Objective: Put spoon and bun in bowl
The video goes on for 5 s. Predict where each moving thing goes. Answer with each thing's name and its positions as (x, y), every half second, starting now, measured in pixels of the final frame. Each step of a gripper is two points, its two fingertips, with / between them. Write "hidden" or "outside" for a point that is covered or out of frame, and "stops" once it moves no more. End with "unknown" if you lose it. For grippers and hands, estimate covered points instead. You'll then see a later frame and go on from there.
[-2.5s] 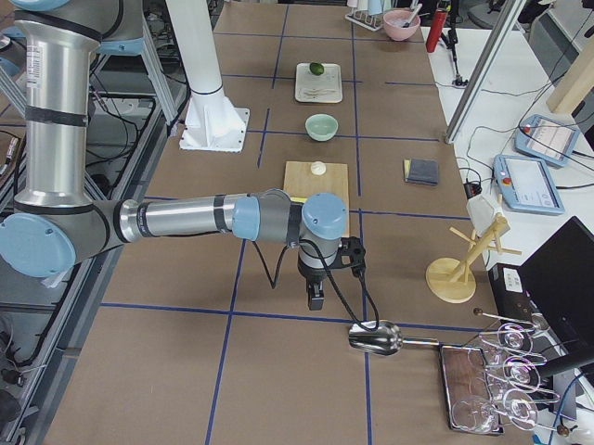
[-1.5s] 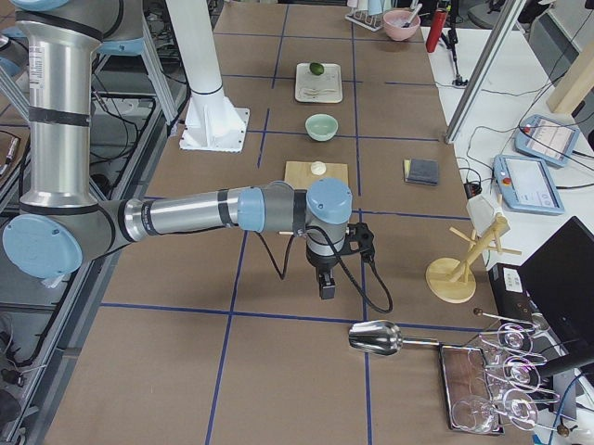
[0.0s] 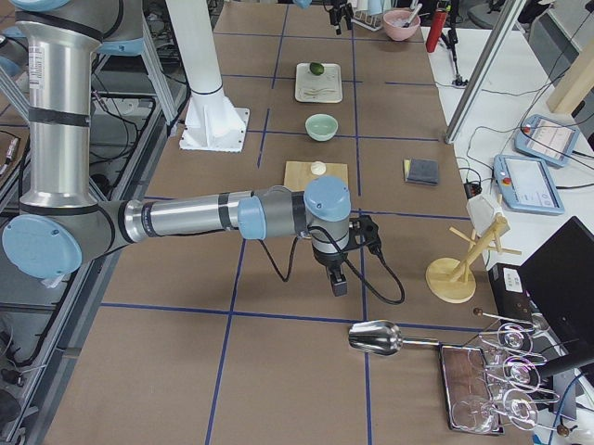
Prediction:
white spoon: (317, 92) (317, 92) (317, 92) (317, 92) (317, 92) (317, 92) (319, 89) (325, 93) (332, 100) (330, 107) (328, 115)
robot's left gripper: (344, 36)/(335, 41) (333, 60)/(330, 66) (329, 77)/(329, 84) (324, 86)/(324, 93) (322, 89)/(322, 96) (322, 92)/(322, 95) (324, 90)/(324, 92) (331, 91)/(333, 92) (334, 102)/(336, 103) (328, 115)/(330, 116) (325, 112)/(330, 116)

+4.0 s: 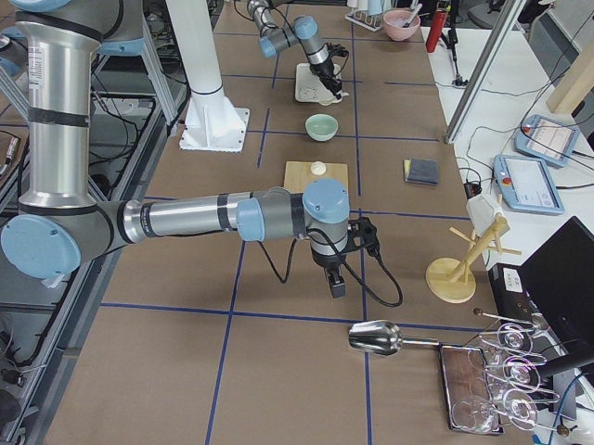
white spoon: (332, 99) (330, 107) (328, 115) (326, 122) (326, 122) hidden hidden hidden hidden hidden (326, 122)
robot's left gripper: (335, 101)/(337, 102) (328, 114)/(330, 115) (325, 113)/(330, 116) (324, 88)/(326, 98) (349, 47)/(342, 58) (355, 7)/(347, 16) outside/(326, 3) outside/(322, 2) stops
robot's right gripper: (326, 260)/(336, 291) (326, 260)/(336, 291) (326, 260)/(336, 291) (329, 255)/(339, 286) (332, 239)/(344, 268) (334, 201)/(347, 227) (329, 169)/(341, 191) (322, 158)/(330, 177) (315, 156)/(322, 172) (315, 155)/(321, 170) (318, 167)/(319, 170)

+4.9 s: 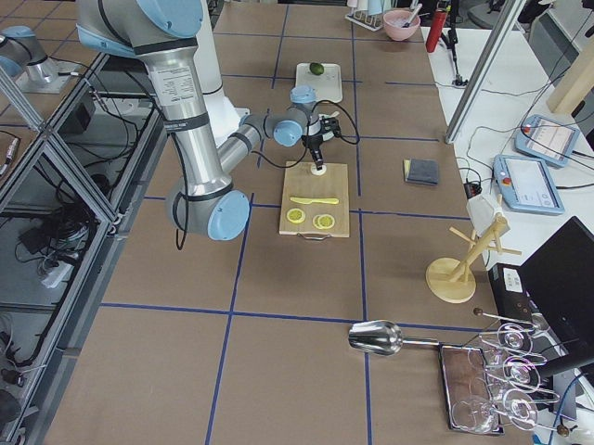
white round bun: (318, 168) (319, 152) (320, 137) (321, 126) (320, 127) stops
robot's right gripper: (318, 166)/(319, 170) (320, 157)/(321, 158) (326, 126)/(327, 127) (321, 121)/(321, 124) (326, 112)/(327, 126) (356, 140)/(364, 157) (365, 199)/(380, 221) (333, 267)/(346, 296) (312, 291)/(319, 324) stops

